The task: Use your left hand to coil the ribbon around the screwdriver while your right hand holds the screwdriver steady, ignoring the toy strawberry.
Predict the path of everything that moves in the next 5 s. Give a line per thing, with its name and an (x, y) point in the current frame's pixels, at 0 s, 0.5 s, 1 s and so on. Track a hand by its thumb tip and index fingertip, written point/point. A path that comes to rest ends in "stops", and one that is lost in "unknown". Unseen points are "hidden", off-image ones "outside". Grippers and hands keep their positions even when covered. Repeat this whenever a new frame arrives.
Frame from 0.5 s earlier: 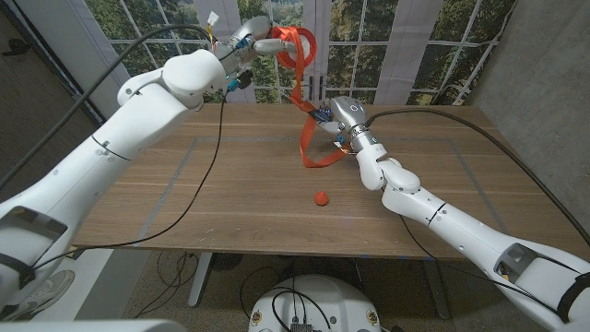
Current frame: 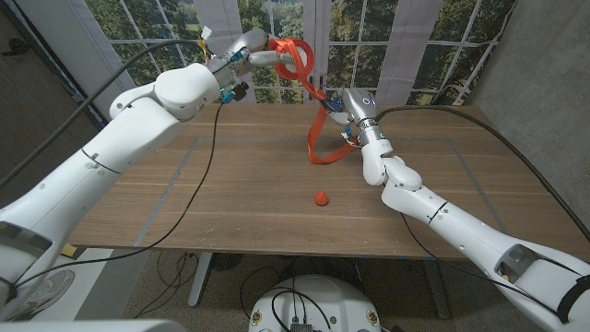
red ribbon spool: (293, 59) (286, 72) (279, 85) (270, 96) (262, 106) (257, 113) (251, 119) (246, 126) (243, 135) (241, 145) (241, 154)
blue-handled screwdriver: (323, 97) (332, 89) (341, 82) (347, 79) (349, 80) (346, 86) (342, 99) (340, 114) (339, 128) (338, 138) (338, 147)
left robot hand: (295, 60)/(286, 46) (289, 73)/(279, 60) (283, 85)/(272, 73) (276, 96)/(263, 85) (267, 106)/(254, 96) (263, 113)/(249, 104) (257, 119)/(242, 111) (252, 126)/(238, 118) (249, 135)/(236, 128) (248, 146)/(235, 138) (247, 156)/(234, 146)
right robot hand: (330, 113)/(333, 99) (339, 108)/(343, 93) (348, 103)/(354, 87) (354, 102)/(360, 85) (356, 104)/(363, 87) (355, 109)/(361, 91) (354, 117)/(359, 99) (352, 129)/(355, 112) (352, 139)/(353, 125) (352, 147)/(352, 134) (351, 155)/(351, 141)

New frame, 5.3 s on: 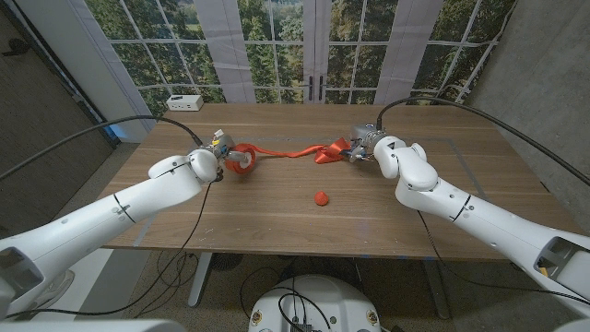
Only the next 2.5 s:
left robot hand: (246, 160)/(234, 150) (247, 164)/(235, 151) (249, 158)/(235, 140) (251, 146)/(235, 126) (251, 130)/(235, 113) (248, 124)/(234, 110)
right robot hand: (350, 159)/(350, 144) (350, 160)/(349, 145) (351, 157)/(351, 140) (351, 150)/(352, 131) (348, 133)/(352, 117) (344, 123)/(349, 109)

